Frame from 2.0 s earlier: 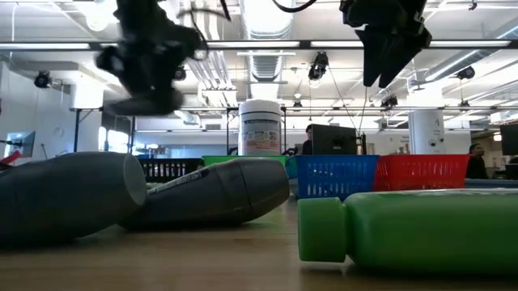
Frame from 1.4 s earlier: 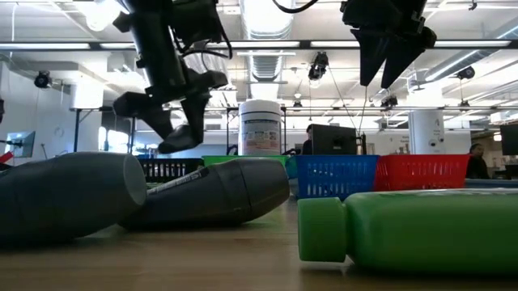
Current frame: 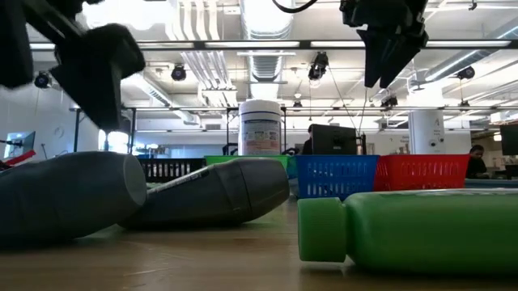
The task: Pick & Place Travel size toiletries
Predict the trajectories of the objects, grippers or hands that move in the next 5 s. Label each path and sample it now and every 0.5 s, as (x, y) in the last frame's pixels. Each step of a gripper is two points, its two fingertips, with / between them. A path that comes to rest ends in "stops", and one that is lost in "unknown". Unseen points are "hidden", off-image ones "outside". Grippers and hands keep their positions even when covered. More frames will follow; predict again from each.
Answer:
dark gray deodorant bottle: (55, 200) (56, 199) (61, 176) (78, 93) (113, 113) (149, 133) (162, 145) (160, 153) (158, 160) hidden (157, 163)
dark gray deodorant bottle: (207, 196) (208, 194) (206, 194) (206, 194) (206, 194) (206, 194) (206, 194) (205, 194) (204, 195) (190, 180) (194, 120)
robot's left gripper: (113, 129)/(23, 82) (108, 209)/(15, 227) (90, 218)/(30, 235) (140, 107)/(158, 90) (183, 103)/(161, 109) (183, 136)/(157, 144) (191, 140)/(156, 152) (211, 70)/(161, 72) (232, 123)/(141, 121) (232, 209)/(169, 226) (216, 80)/(235, 66)
robot's right gripper: (369, 87)/(382, 88) (374, 90)/(386, 89) (383, 90)/(394, 89) (381, 90)/(394, 89) (378, 90)/(391, 88) (378, 90)/(392, 89) (378, 90)/(392, 89) (379, 91)/(392, 89) (382, 91)/(395, 89) (394, 89)/(404, 86) (398, 89)/(410, 84)

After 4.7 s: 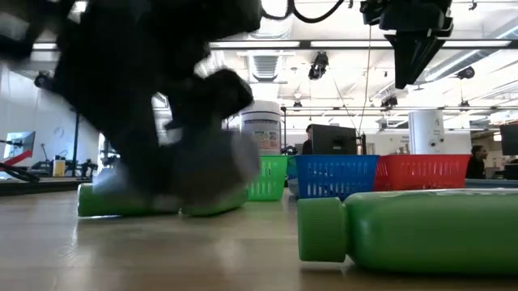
dark gray deodorant bottle: (181, 171) (202, 86) (195, 126) (189, 157) stops
green shampoo bottle: (138, 200) (138, 200) (138, 200) (138, 200) (138, 200) (138, 197) (163, 168) (259, 109) (245, 155) (245, 187) (245, 187)
green shampoo bottle: (213, 198) (213, 198) (213, 198) (215, 198) (227, 198) (237, 198) stops
robot's left gripper: (217, 181)/(176, 183) (204, 97)/(224, 85) (179, 140)/(210, 127) (205, 113)/(232, 94) (160, 163)/(169, 157) (157, 202)/(165, 216) (180, 153)/(184, 150) (260, 115)/(275, 106) (241, 137)/(264, 127) (247, 79)/(219, 69) (249, 158)/(217, 165)
robot's right gripper: (399, 89)/(409, 85) (393, 88)/(408, 83) (390, 86)/(407, 82) (393, 87)/(409, 82) (394, 87)/(409, 82) (396, 87)/(411, 83) (397, 84)/(411, 81) (397, 66)/(418, 68) (400, 73)/(421, 74) (408, 72)/(423, 74) (407, 71)/(422, 76)

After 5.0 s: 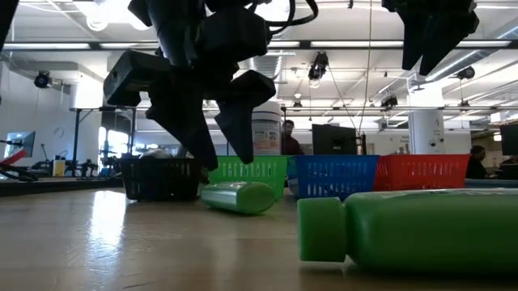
green shampoo bottle: (239, 197) (239, 197) (245, 177) (270, 108) (257, 168) (255, 181) stops
green shampoo bottle: (425, 231) (425, 231) (425, 231) (425, 231) (425, 231) (425, 231) (425, 231) (425, 231) (416, 214) (362, 138) (268, 115)
robot's left gripper: (249, 158)/(217, 165) (249, 174)/(219, 183) (237, 190)/(209, 198) (250, 102)/(263, 95) (232, 145)/(253, 136) (252, 126)/(268, 111) (237, 95)/(228, 65) (196, 74)/(165, 42) (171, 62)/(133, 29) (140, 66)/(114, 44) (127, 63)/(108, 39)
robot's right gripper: (407, 71)/(422, 76) (402, 70)/(421, 76) (401, 69)/(420, 77) (401, 71)/(420, 77) (397, 71)/(416, 76) (400, 43)/(404, 64) outside/(451, 89) outside/(436, 151) outside/(429, 245) (352, 129)/(351, 137) (252, 111)/(268, 120)

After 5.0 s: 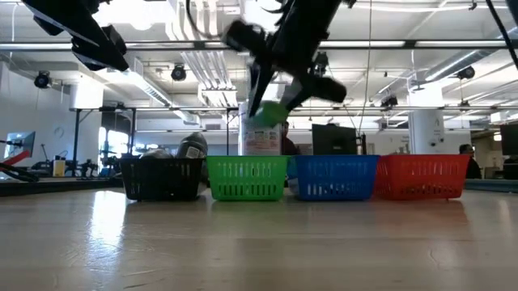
green shampoo bottle: (268, 115) (242, 175) stops
robot's left gripper: (127, 63)/(108, 39) (118, 61)/(98, 36) (131, 22)/outside outside (121, 59)/(109, 32) (122, 90)/(113, 64) (125, 87)/(117, 60) (131, 82)/(116, 74) (131, 77)/(115, 66) stops
robot's right gripper: (252, 111)/(268, 120) (240, 119)/(268, 132) outside/(278, 28) outside outside/(372, 8) outside/(401, 48) (432, 37)/(402, 82) (432, 39)/(402, 84) (432, 42)/(402, 85) (433, 41)/(402, 85) (439, 19)/(404, 47)

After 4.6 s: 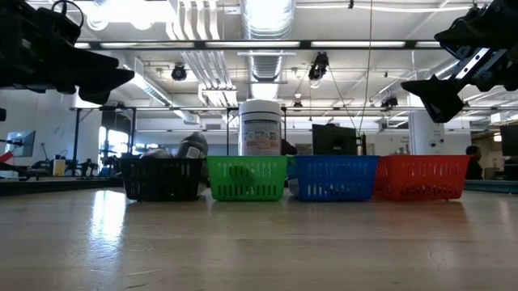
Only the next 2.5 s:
robot's right gripper: (433, 41)/(402, 85) (445, 19)/(407, 46) (450, 45)/(408, 67) stops

